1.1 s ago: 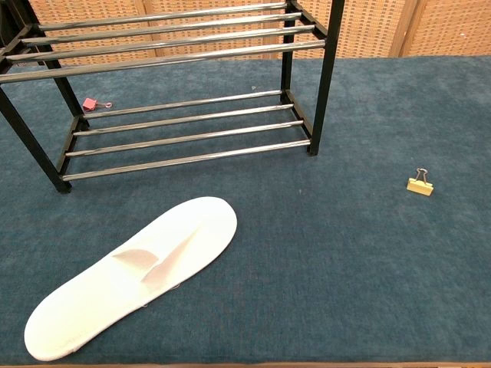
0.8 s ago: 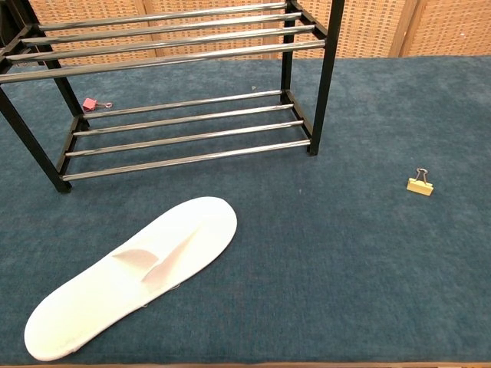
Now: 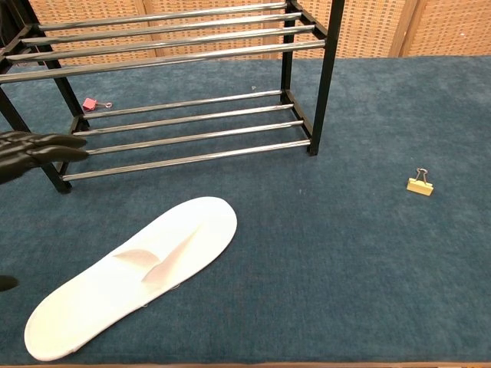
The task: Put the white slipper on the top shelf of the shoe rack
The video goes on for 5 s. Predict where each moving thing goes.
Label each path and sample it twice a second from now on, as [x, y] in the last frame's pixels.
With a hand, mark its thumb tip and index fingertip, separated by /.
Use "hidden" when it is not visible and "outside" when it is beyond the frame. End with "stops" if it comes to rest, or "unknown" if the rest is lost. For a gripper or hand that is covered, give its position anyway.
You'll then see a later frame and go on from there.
white slipper: [130, 277] [130, 277] [130, 277] [130, 277] [138, 275] [146, 263] [154, 203] [144, 123] [127, 92] [124, 84] [106, 65]
silver and black robot hand: [18, 282]/[88, 155] [107, 271]/[176, 171] [150, 260]/[213, 187] [158, 259]/[208, 214] [163, 250]/[192, 229] [158, 236]/[186, 216] [156, 172]/[191, 151] [145, 81]/[180, 63] [136, 47]/[160, 33] [140, 34]/[155, 25] [131, 18]/[139, 20]

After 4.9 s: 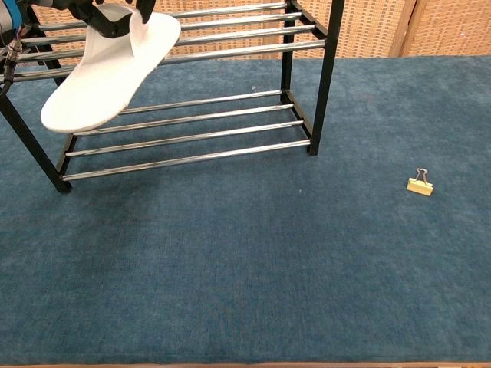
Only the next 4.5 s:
white slipper: [109, 67] [94, 56] [71, 49] [69, 50] [70, 49] [69, 51] [66, 54] stops
silver and black robot hand: [136, 21]/[144, 22] [114, 8]/[120, 11] [96, 2]/[103, 5] [96, 4]/[107, 9] [89, 1]/[108, 0] [83, 6]/[111, 0] [94, 17]/[125, 2] [109, 38]/[148, 10] [120, 87]/[180, 20] [50, 151]/[96, 56]

